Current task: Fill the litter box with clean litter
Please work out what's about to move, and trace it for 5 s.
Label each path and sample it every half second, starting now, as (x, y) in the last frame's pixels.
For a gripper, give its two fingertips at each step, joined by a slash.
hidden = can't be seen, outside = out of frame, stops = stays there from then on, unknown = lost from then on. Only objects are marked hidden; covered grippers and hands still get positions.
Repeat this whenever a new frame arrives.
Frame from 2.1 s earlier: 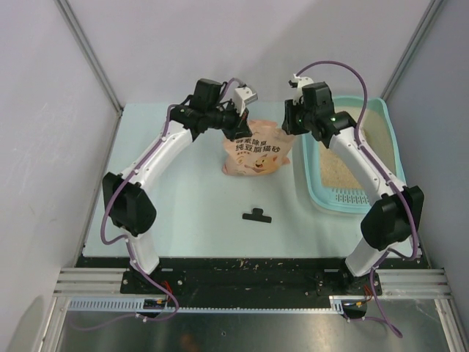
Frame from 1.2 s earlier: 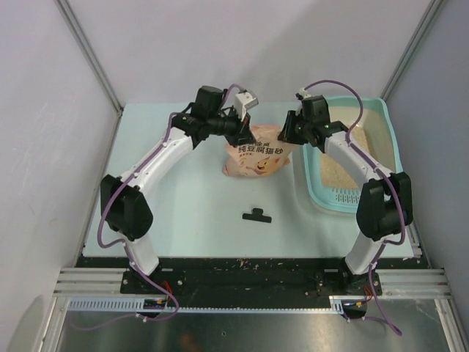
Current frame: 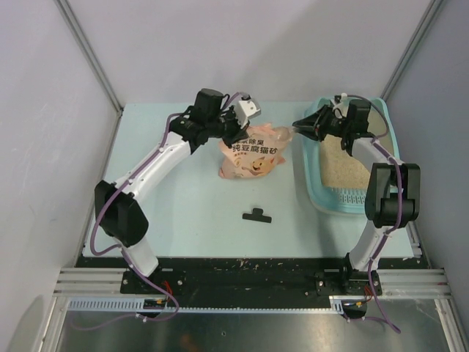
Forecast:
clear plastic scoop: (286, 133) (294, 131) (297, 134) (317, 130) (357, 128) (373, 138) (363, 135) (304, 118) hidden hidden hidden
robot's right gripper: (294, 124)/(295, 128) (307, 122)/(308, 126) (311, 125)/(311, 130) (337, 121)/(337, 125) (383, 124)/(384, 129) (381, 127)/(385, 131) (374, 126)/(380, 128) (311, 108)/(315, 106) (293, 120)/(296, 118) (276, 130)/(281, 129) (272, 140)/(277, 139)

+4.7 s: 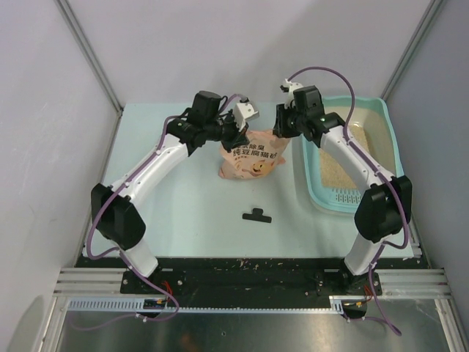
clear plastic scoop: hidden hidden hidden hidden hidden (286, 138) (287, 137) (290, 136) (294, 134) (303, 131) (337, 129)
robot's right gripper: (275, 132)/(280, 131) (270, 141)/(275, 141) (265, 143)/(270, 144) (268, 135)/(270, 138) (286, 130)/(287, 134) (295, 128)/(295, 132) (301, 128)/(301, 132) (302, 128)/(302, 132) (311, 123)/(311, 127) (317, 121)/(316, 124) (364, 117)/(363, 121)

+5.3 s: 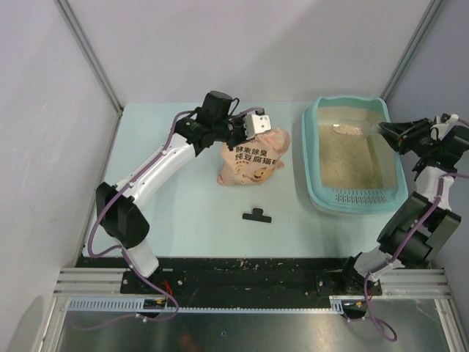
clear plastic scoop: (359, 129) (394, 147) (381, 145) (344, 142) (307, 138) hidden hidden hidden hidden hidden hidden
robot's left gripper: (252, 138)/(252, 138) (254, 144)/(254, 144) (256, 147)/(256, 147) (255, 147)/(255, 147) (255, 149)/(255, 149) (253, 150)/(253, 150) (253, 149)/(253, 149) (254, 152)/(254, 152) (259, 155)/(259, 155) (260, 151)/(260, 151) (258, 147)/(258, 147)
robot's right gripper: (381, 124)/(380, 128) (413, 141)/(415, 146) (393, 134)/(398, 138) (373, 113)/(380, 113) (302, 123)/(306, 120) (280, 137)/(284, 134) (279, 134)/(284, 133) (271, 153)/(276, 152) (262, 155)/(267, 154) (262, 150)/(265, 151) (288, 135)/(289, 138)

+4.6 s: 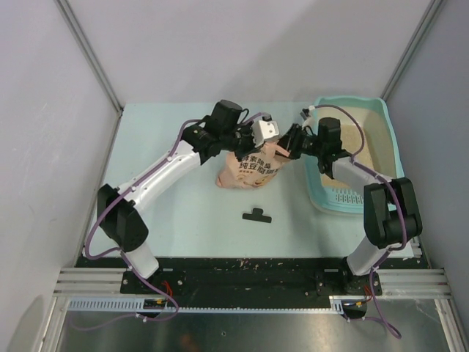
pink cat litter bag: (251, 164) (252, 162) (253, 162) (253, 162) (255, 161) (258, 159) stops
clear plastic scoop: hidden (289, 143) (294, 142) (294, 143) (298, 143) (322, 141) (356, 135) (383, 128) (367, 122) (340, 121) (298, 132)
robot's left gripper: (260, 150)/(260, 150) (257, 145)/(257, 145) (255, 142)/(255, 142) (254, 142)/(254, 142) (256, 142)/(256, 142) (258, 139)/(258, 139) (262, 140)/(262, 140) (261, 142)/(261, 142) (258, 142)/(258, 142) stops
robot's right gripper: (267, 148)/(269, 149) (292, 135)/(292, 139) (306, 134)/(306, 138) (306, 134)/(305, 138) (309, 136)/(308, 139) (335, 132)/(335, 136) (389, 136)/(389, 140) (399, 116)/(403, 120) (367, 109)/(371, 113) (355, 101)/(360, 101) (306, 123)/(310, 122)

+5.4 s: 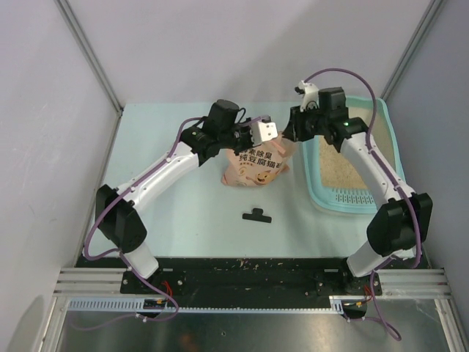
pink cat litter bag: (259, 159) (258, 159) (258, 160) (251, 165) stops
clear plastic scoop: (287, 143) hidden hidden hidden hidden (280, 142) (285, 139) (288, 137) (292, 136) (296, 134) (316, 132)
robot's left gripper: (257, 141)/(257, 141) (257, 142)/(257, 142) (258, 144)/(258, 144) (257, 150)/(257, 150) (251, 144)/(251, 144) (248, 141)/(248, 141) stops
robot's right gripper: (285, 134)/(290, 133) (282, 142)/(287, 142) (273, 151)/(278, 151) (267, 153)/(270, 155) (275, 140)/(276, 143) (290, 133)/(290, 137) (295, 130)/(295, 134) (302, 127)/(302, 130) (308, 127)/(308, 130) (315, 125)/(314, 128) (337, 119)/(335, 123)

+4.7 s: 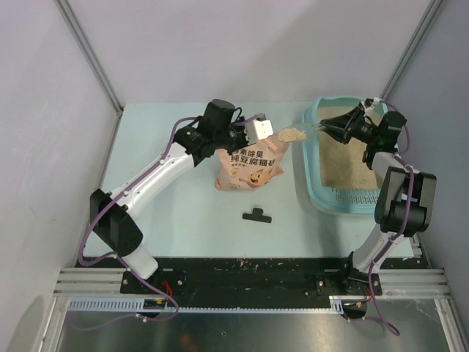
pink cat litter bag: (251, 163) (251, 161) (251, 162) (251, 163) (252, 164) (252, 165) (252, 165) (252, 166) (251, 167) (247, 169) (243, 173)
clear plastic scoop: (300, 132) (331, 131) (357, 133) (361, 154) (367, 140) (354, 126) (325, 117) hidden hidden hidden hidden
robot's left gripper: (247, 139)/(247, 139) (249, 139)/(249, 139) (251, 140)/(251, 140) (252, 143)/(252, 143) (250, 149)/(250, 149) (251, 149)/(251, 149) (250, 149)/(250, 149) (249, 149)/(249, 149) (248, 150)/(248, 150) (249, 152)/(249, 152) (249, 157)/(249, 157)
robot's right gripper: (321, 122)/(321, 125) (351, 126)/(349, 130) (381, 130)/(379, 134) (378, 148)/(380, 152) (369, 120)/(371, 124) (377, 118)/(381, 121) (312, 122)/(315, 120) (280, 140)/(283, 138) (272, 148)/(277, 147) (265, 154)/(270, 154) (256, 159)/(259, 161)

